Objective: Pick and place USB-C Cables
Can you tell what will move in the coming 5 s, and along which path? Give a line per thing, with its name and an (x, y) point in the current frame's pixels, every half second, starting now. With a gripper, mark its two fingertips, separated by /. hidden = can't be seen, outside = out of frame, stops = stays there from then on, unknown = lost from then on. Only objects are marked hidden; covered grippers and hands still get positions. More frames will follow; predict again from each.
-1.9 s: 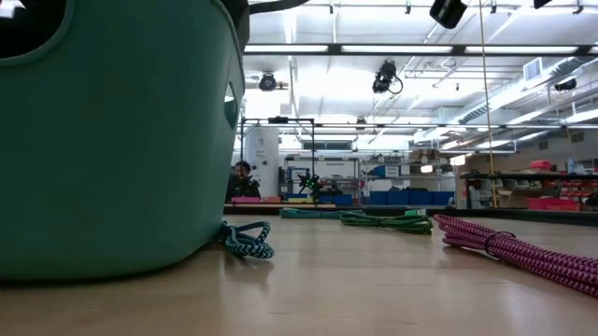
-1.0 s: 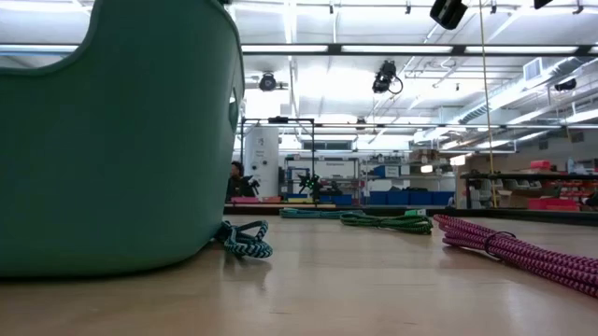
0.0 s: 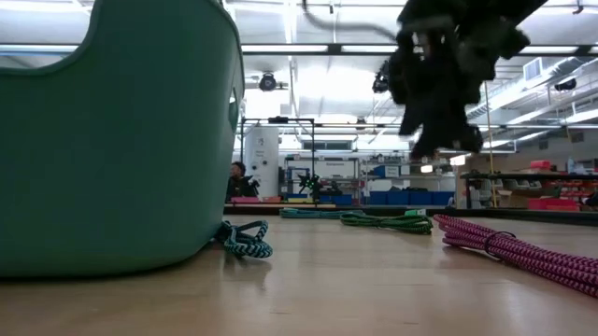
green braided cable: (386, 222) (386, 222) (386, 222) (386, 222) (386, 222) (386, 222) (384, 221) (372, 193) (323, 56) hidden hidden
robot's right gripper: (401, 138)/(412, 160) (396, 190)/(409, 207) (392, 165)/(403, 186) (328, 103)/(333, 131) (373, 121)/(382, 138) (383, 160)/(398, 173) (399, 228)/(416, 231) (411, 228)/(413, 229) (326, 71)/(328, 75) outside outside

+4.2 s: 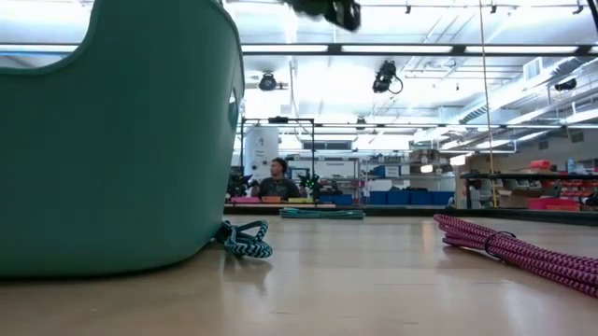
robot's right gripper: outside/(297, 5) outside outside outside outside outside outside outside outside outside outside

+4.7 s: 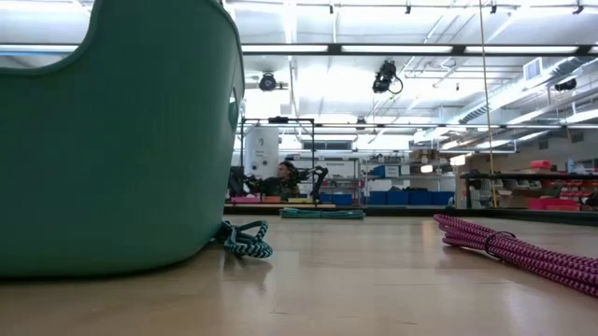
green plastic basket: (108, 142) (108, 142) (108, 142) (108, 142) (108, 142) (108, 142) (108, 142) (108, 142) (108, 142) (108, 136) (105, 118)
robot's left gripper: outside outside outside outside outside outside outside (32, 22)/(28, 18) (55, 80)/(50, 77) (67, 124)/(62, 121) (77, 150)/(72, 147)

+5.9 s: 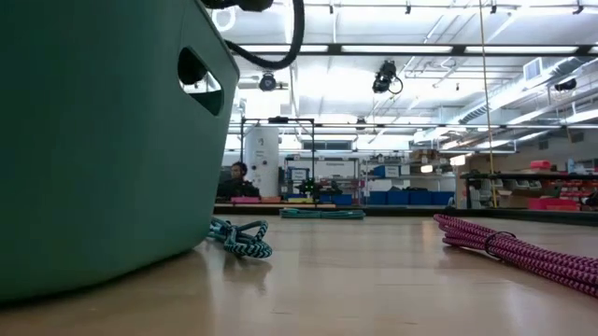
green plastic basket: (101, 133) (100, 135) (116, 149) (115, 167) (109, 170) stops
green braided cable: hidden hidden hidden hidden (116, 50) (66, 61) (13, 82) hidden hidden hidden hidden
blue and black zigzag cable: (236, 239) (236, 239) (243, 240) (252, 239) stops
robot's left gripper: outside (1, 124)/outside (125, 162)/(122, 161) (153, 162)/(152, 161) (166, 55)/(165, 52) (1, 61)/outside (31, 98)/(26, 95) (20, 155)/(15, 153) (36, 185)/(31, 183) (45, 187)/(37, 185) (82, 198)/(65, 194)

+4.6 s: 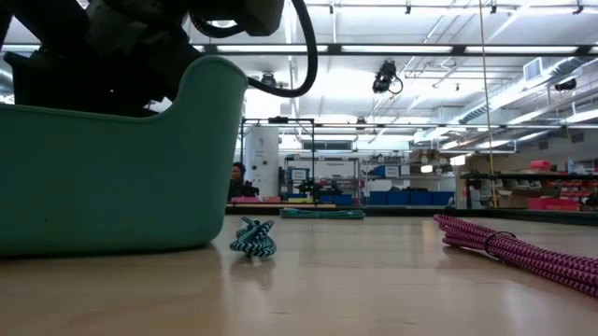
green plastic basket: (108, 170) (111, 170) (113, 170) (113, 170) (113, 170) (112, 172) (111, 169) (122, 164) (182, 169) (242, 173) (286, 173)
robot's left gripper: (46, 188)/(39, 186) (90, 200)/(73, 196) (103, 158)/(90, 152) (212, 59)/(208, 54) (196, 96)/(193, 96) (148, 141)/(135, 151) (141, 156)/(140, 157) (204, 113)/(204, 113) (271, 93)/(271, 93) (306, 131)/(306, 131) (317, 148)/(317, 148)

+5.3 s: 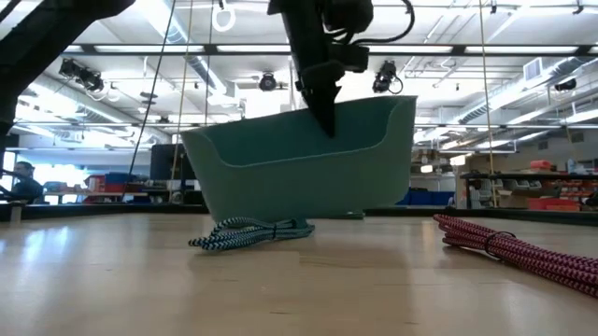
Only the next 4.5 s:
green plastic basket: (303, 164) (292, 171) (293, 172) (293, 172) (295, 175) (300, 181) stops
blue and black zigzag cable: (249, 233) (247, 233) (238, 236) (233, 237) stops
robot's left gripper: (331, 132)/(331, 132) (324, 148)/(324, 148) (334, 147)/(334, 147) (327, 150)/(327, 150) (329, 150)/(329, 150) (333, 164)/(333, 164) (332, 164)/(333, 164) (330, 161)/(332, 161) (329, 101)/(331, 98) (257, 13)/(260, 8)

